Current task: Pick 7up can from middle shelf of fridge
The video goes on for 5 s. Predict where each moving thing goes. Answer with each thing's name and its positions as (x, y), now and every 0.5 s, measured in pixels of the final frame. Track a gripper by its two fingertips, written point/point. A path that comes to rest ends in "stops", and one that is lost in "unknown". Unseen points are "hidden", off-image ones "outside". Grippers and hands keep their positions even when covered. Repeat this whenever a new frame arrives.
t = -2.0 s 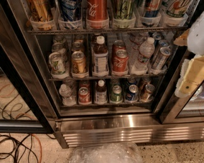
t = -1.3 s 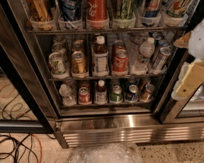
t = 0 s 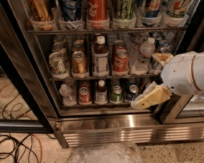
robot gripper: (132, 105)/(152, 55) (127, 104)/(151, 56) (116, 103)/(146, 59) (102, 102)/(135, 61) (89, 102)/(123, 63) (88, 101)/(123, 63) (85, 99)/(121, 64) (83, 102)/(120, 71) (69, 110)/(106, 77) (51, 114)/(89, 77) (42, 113)/(82, 76)

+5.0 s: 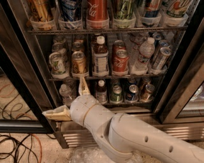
robot gripper: (42, 113)/(82, 76) (41, 109)/(82, 76) (40, 104)/(82, 76) (44, 97)/(77, 76) (49, 91)/(73, 76) (51, 88)/(72, 76) (47, 92)/(76, 74) (46, 81)/(71, 65) (45, 76)/(69, 61) (44, 74)/(68, 59) (42, 73)/(67, 58)

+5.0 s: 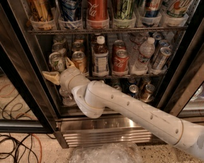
white 7up can: (58, 64) (57, 64) (57, 64) (57, 64) (57, 64) (56, 63) (56, 63) (56, 61) (56, 59) (60, 58) (60, 58)
white 7up can: (60, 54) (57, 53) (56, 53) (54, 53) (54, 53) (54, 53) (54, 54) (53, 55) (53, 56) hidden hidden
robot gripper: (42, 73)/(67, 58) (42, 69)/(65, 55) (44, 66)/(64, 54) (46, 64)/(64, 55) (46, 65)/(63, 56) (45, 64)/(62, 55) (45, 64)/(62, 54) (45, 62)/(62, 53) (45, 61)/(62, 52) (48, 60)/(65, 49) (48, 61)/(65, 49)

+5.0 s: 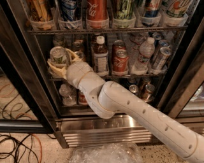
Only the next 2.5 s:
white 7up can: (60, 58) (62, 63) (67, 71) (72, 79) (77, 87) (80, 91)
robot gripper: (48, 61)/(65, 49) (50, 67)/(67, 54) (54, 76)/(71, 62) (60, 87)/(76, 70) (64, 95)/(81, 77) (68, 100)/(84, 81)

